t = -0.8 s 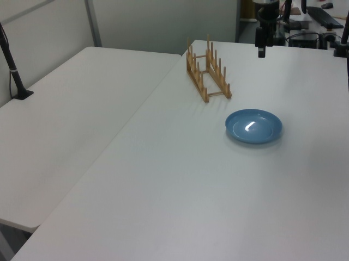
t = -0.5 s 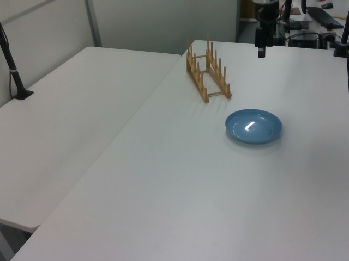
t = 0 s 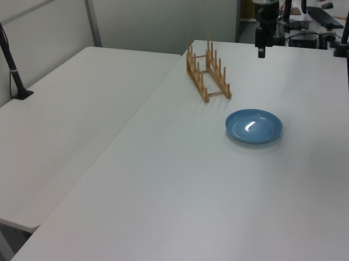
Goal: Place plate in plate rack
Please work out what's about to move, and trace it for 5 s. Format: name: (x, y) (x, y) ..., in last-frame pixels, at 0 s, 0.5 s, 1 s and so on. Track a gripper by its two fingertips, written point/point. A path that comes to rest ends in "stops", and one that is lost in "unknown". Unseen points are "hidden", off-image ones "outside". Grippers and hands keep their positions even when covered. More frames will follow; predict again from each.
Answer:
blue plate: (254, 126) (254, 126) (254, 126) (254, 126) (254, 126) (246, 129) (244, 128) (234, 95) (223, 60) (217, 41) (220, 42)
gripper: (269, 47)/(262, 58) (267, 55)/(263, 65) (265, 74)/(264, 82) (258, 92)/(257, 99) (250, 105)/(249, 111) (247, 115)/(247, 116) (245, 115)/(245, 115) (238, 75)/(238, 76) (228, 39)/(228, 40) (225, 16)/(225, 17) (226, 18)/(225, 19)

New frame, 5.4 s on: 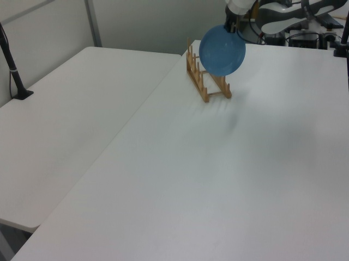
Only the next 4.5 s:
blue plate: (222, 51) (222, 51) (218, 57) (215, 63) (215, 61) (216, 61) (215, 66) (215, 70) stops
gripper: (226, 26)/(226, 28) (226, 26)/(226, 28) (221, 31)/(221, 33) (218, 39)/(217, 41) (218, 37)/(218, 38) (219, 36)/(219, 38) (219, 41)/(219, 43) (218, 44)/(218, 51) (220, 39)/(216, 58) (218, 41)/(210, 60)

